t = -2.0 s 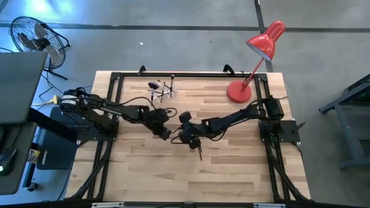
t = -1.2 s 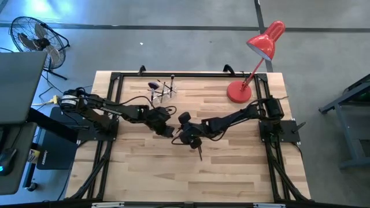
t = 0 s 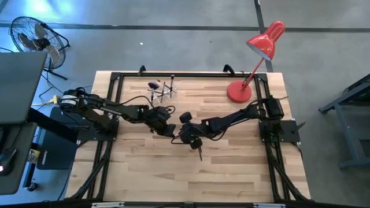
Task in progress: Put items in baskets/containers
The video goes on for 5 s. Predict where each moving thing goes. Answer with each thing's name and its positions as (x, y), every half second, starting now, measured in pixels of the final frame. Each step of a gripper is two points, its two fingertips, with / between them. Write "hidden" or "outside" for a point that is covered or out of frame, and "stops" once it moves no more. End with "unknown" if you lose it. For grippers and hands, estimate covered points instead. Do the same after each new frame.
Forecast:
slim black makeup brush: (181, 139) (181, 139) (181, 139) (181, 138) (180, 131) (173, 109) (166, 88) (158, 87) (154, 91) (152, 95) (150, 98)
robot's left gripper: (174, 137)/(174, 137) (175, 137)/(175, 137) (176, 137)/(176, 137) (176, 135)/(177, 135) (168, 125)/(170, 126) (147, 108)/(148, 110) (140, 106)/(141, 108) stops
robot's right gripper: (181, 132)/(180, 130) (181, 134)/(180, 131) (180, 132)/(180, 132) (182, 132)/(182, 132) (188, 125)/(188, 125) (175, 109)/(175, 109) (163, 85)/(163, 85) (146, 86)/(146, 86) (147, 87)/(148, 87) (147, 88)/(148, 87) (152, 87)/(153, 85)

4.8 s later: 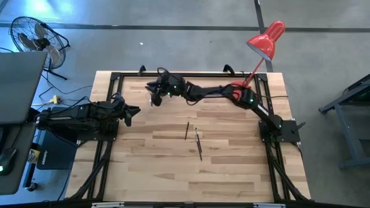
pale-tipped black makeup brush: (187, 129) (187, 129) (187, 129) (187, 129) (187, 129) (187, 129) (187, 129) (187, 129) (187, 129) (186, 126) (183, 123)
robot's left gripper: (139, 107)/(141, 109) (145, 108)/(147, 110) (163, 117)/(165, 119) (180, 122)/(180, 125) (190, 116)/(189, 119) (187, 109)/(188, 111) (187, 113)/(186, 116) (189, 115)/(186, 117) (191, 117)/(188, 119) (190, 121)/(188, 121) (195, 115)/(193, 117)
robot's right gripper: (146, 87)/(147, 85) (176, 99)/(176, 98) (211, 120)/(211, 120) (220, 134)/(220, 134) (220, 130)/(220, 130) (220, 121)/(220, 121) stops

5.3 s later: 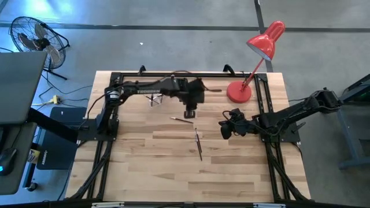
pale-tipped black makeup brush: (182, 120) (183, 116) (184, 112) (184, 110) (184, 108) (184, 112) (182, 122) (182, 128) stops
robot's left gripper: (197, 105)/(197, 107) (186, 110)/(186, 113) (178, 115)/(179, 118) (178, 115)/(178, 118) (174, 117)/(175, 120) (174, 116)/(174, 119) (172, 119)/(172, 121) (169, 124)/(170, 127) stops
robot's right gripper: (219, 123)/(219, 123) (218, 125)/(218, 125) (212, 120)/(212, 120) (198, 116)/(199, 114) (190, 112)/(192, 108) (194, 118)/(194, 118) (192, 130)/(192, 130) stops

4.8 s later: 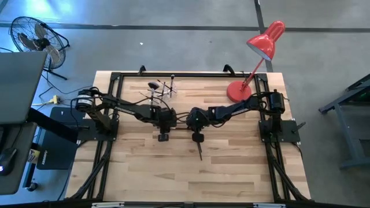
robot's left gripper: (171, 127)/(171, 130) (173, 128)/(172, 131) (171, 126)/(171, 129) (168, 128)/(168, 129) (169, 128)/(169, 128) (173, 127)/(173, 127) (177, 126)/(177, 126) (177, 124)/(177, 124) (175, 123)/(175, 126) (175, 126)/(175, 128) (175, 129)/(175, 129)
robot's right gripper: (192, 133)/(192, 133) (191, 133)/(191, 133) (191, 133)/(191, 133) (191, 133)/(191, 133) (190, 130)/(190, 128) (191, 128)/(191, 124) stops

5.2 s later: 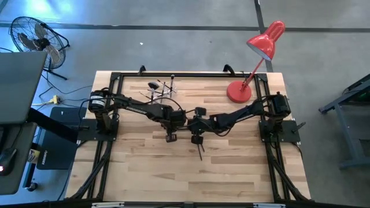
pale-tipped black makeup brush: (187, 130) (187, 130) (187, 130) (188, 130) (188, 129) (189, 128) (193, 126) (198, 120) (188, 104) (167, 87) (164, 83)
robot's left gripper: (175, 129)/(175, 129) (176, 129)/(176, 129) (179, 129)/(179, 129) (180, 128)/(180, 128) (179, 127)/(179, 127) (180, 125)/(180, 125) (177, 117)/(177, 117) (168, 121)/(168, 121) (162, 116)/(162, 116) (160, 113)/(160, 113) (157, 119)/(157, 119)
robot's right gripper: (188, 128)/(189, 123) (189, 130)/(189, 125) (193, 130)/(193, 125) (194, 131)/(193, 127) (196, 130)/(196, 130) (197, 129)/(197, 129) (196, 126)/(196, 125) (201, 124)/(201, 124) (186, 107)/(186, 107) (166, 88)/(166, 87) (164, 80)/(164, 80)

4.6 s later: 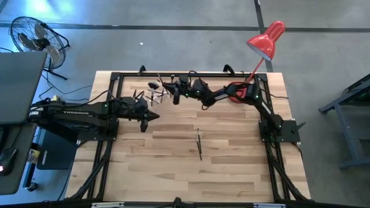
pale-tipped black makeup brush: (163, 84) (164, 82) (165, 84) (166, 88) (167, 91) stops
robot's left gripper: (160, 115)/(160, 115) (156, 118)/(156, 118) (156, 119)/(156, 119) (156, 119)/(156, 119) (157, 116)/(157, 116) (158, 115)/(158, 115) (162, 116)/(162, 116) (169, 128)/(169, 128) (166, 129)/(166, 129) stops
robot's right gripper: (163, 85)/(163, 85) (164, 81)/(164, 80) (165, 81)/(165, 80) (164, 81)/(165, 80) (161, 83)/(161, 83) (185, 96)/(185, 96) (206, 121)/(206, 120) (200, 146)/(200, 146) (197, 144)/(197, 144) (202, 146)/(202, 146) (200, 143)/(202, 142)

